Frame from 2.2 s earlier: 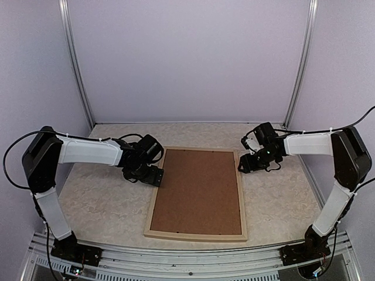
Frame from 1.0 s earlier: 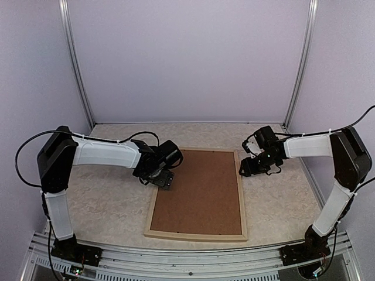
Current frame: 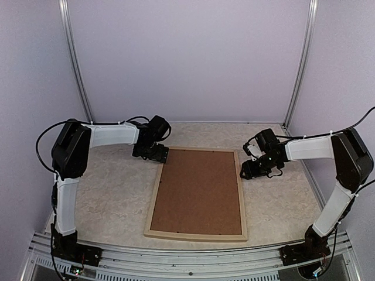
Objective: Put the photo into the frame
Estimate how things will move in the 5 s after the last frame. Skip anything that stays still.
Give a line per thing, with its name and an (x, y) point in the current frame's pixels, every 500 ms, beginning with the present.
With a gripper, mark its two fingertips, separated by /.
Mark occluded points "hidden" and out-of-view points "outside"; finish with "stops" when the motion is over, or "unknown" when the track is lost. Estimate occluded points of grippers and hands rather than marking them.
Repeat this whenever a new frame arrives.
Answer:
robot's left gripper: (142, 154)/(162, 159) (143, 154)/(164, 159) (145, 153)/(165, 159) (151, 153)/(171, 161) (149, 157)/(170, 164) (145, 170)/(165, 171) (154, 174)/(170, 174) (156, 175)/(171, 175) (158, 176)/(173, 176) (158, 177)/(174, 177) (157, 183)/(173, 184)
robot's right gripper: (240, 176)/(251, 174) (240, 176)/(251, 174) (240, 176)/(251, 174) (241, 176)/(251, 174) (242, 169)/(253, 168) (241, 156)/(252, 155) (239, 162)/(250, 161) (236, 161)/(246, 160) (234, 161)/(244, 160) (219, 163)/(230, 160) (231, 169)/(242, 167)

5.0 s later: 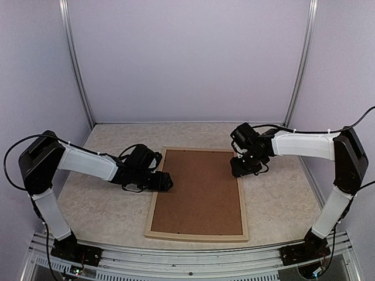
robot's left gripper: (156, 185)/(173, 185) (156, 188)/(173, 189) (156, 188)/(173, 189) (156, 188)/(173, 189) (156, 188)/(173, 190) (156, 188)/(173, 190) (156, 189)/(174, 191) (151, 193)/(172, 195) (151, 194)/(171, 197) (151, 195)/(171, 197) (154, 196)/(174, 200)
robot's right gripper: (233, 173)/(244, 171) (237, 184)/(248, 182) (240, 183)/(251, 181) (241, 183)/(252, 181) (238, 184)/(249, 181) (234, 185)/(245, 182) (229, 188)/(240, 185) (240, 204)/(251, 201) (243, 211)/(254, 209) (242, 212)/(254, 209) (236, 214)/(247, 210)

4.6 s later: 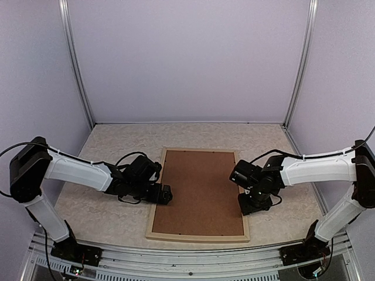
robot's left gripper: (151, 195)/(172, 198) (154, 197)/(175, 200) (147, 197)/(169, 201) (145, 197)/(167, 201) (145, 197)/(167, 201) (146, 197)/(168, 201) (146, 197)/(168, 201) (146, 197)/(168, 201) (145, 197)/(167, 201) (142, 196)/(164, 200) (133, 191)/(154, 194)
robot's right gripper: (242, 212)/(254, 209) (235, 214)/(247, 210) (230, 211)/(242, 208) (241, 209)/(252, 207) (242, 211)/(253, 208) (241, 211)/(252, 208) (240, 212)/(252, 207) (241, 212)/(251, 206) (239, 209)/(251, 204) (246, 189)/(258, 188) (243, 189)/(255, 188)

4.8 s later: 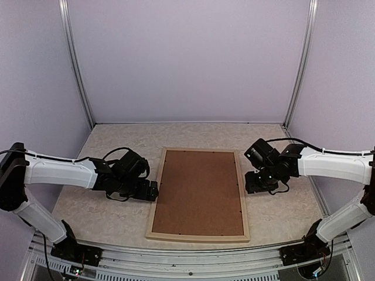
robot's left gripper: (136, 191)/(158, 194) (132, 188)/(152, 191) (131, 196)/(152, 201) (128, 204)/(150, 209) (129, 207)/(151, 213) (135, 207)/(157, 213) (134, 205)/(156, 213) (130, 203)/(153, 210) (133, 203)/(155, 211) (133, 202)/(156, 212) (141, 200)/(162, 213)
robot's right gripper: (246, 188)/(258, 187) (237, 193)/(249, 192) (235, 192)/(247, 191) (236, 194)/(248, 192) (236, 194)/(248, 192) (236, 194)/(248, 193) (236, 194)/(248, 193) (238, 198)/(249, 196) stops

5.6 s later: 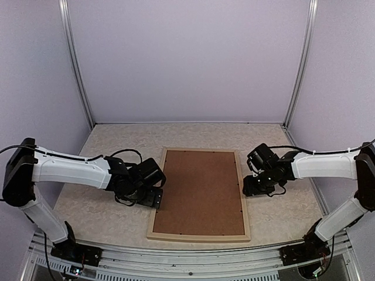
wooden picture frame: (200, 192) (199, 191) (201, 181) (201, 178) (201, 178) (201, 178) (201, 178) (201, 178) (201, 176) (201, 173) (198, 173)
robot's left gripper: (136, 195)/(158, 201) (154, 190)/(175, 198) (201, 214)/(214, 235) (205, 211)/(216, 231) (207, 203)/(218, 223) (203, 202)/(212, 220) (210, 211)/(215, 225) (213, 215)/(215, 220) (218, 209)/(220, 213) (219, 205)/(220, 208) (210, 207)/(212, 210)
robot's right gripper: (243, 191)/(255, 190) (236, 186)/(243, 186) (234, 163)/(241, 163) (245, 173)/(254, 172) (249, 183)/(258, 183) (251, 188)/(259, 188) (252, 190)/(261, 190) (252, 190)/(261, 190) (252, 186)/(264, 186) (252, 183)/(266, 187) (245, 192)/(253, 197)

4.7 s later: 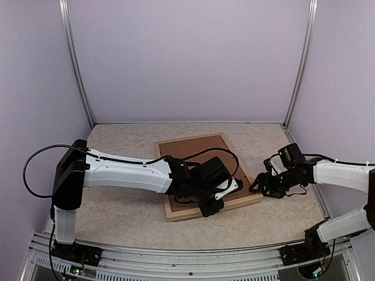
wooden picture frame: (202, 172) (198, 173) (197, 172) (198, 169) (199, 165) (200, 152) (183, 118) (177, 115) (185, 144) (189, 161) (187, 170)
robot's left gripper: (217, 204)/(219, 207) (209, 208)/(211, 211) (205, 201)/(211, 211) (205, 187)/(220, 211) (205, 187)/(210, 198) (198, 171)/(201, 179) (189, 109)/(195, 115) (156, 83)/(162, 82) (152, 116)/(155, 112) (152, 136)/(154, 131) (141, 156)/(149, 144)
robot's right gripper: (250, 189)/(263, 193) (243, 192)/(247, 196) (245, 188)/(247, 192) (247, 184)/(249, 188) (249, 178)/(251, 182) (250, 140)/(258, 148) (262, 123)/(272, 131) (262, 125)/(271, 133) (260, 132)/(269, 140) (258, 140)/(267, 147) (256, 147)/(265, 154)

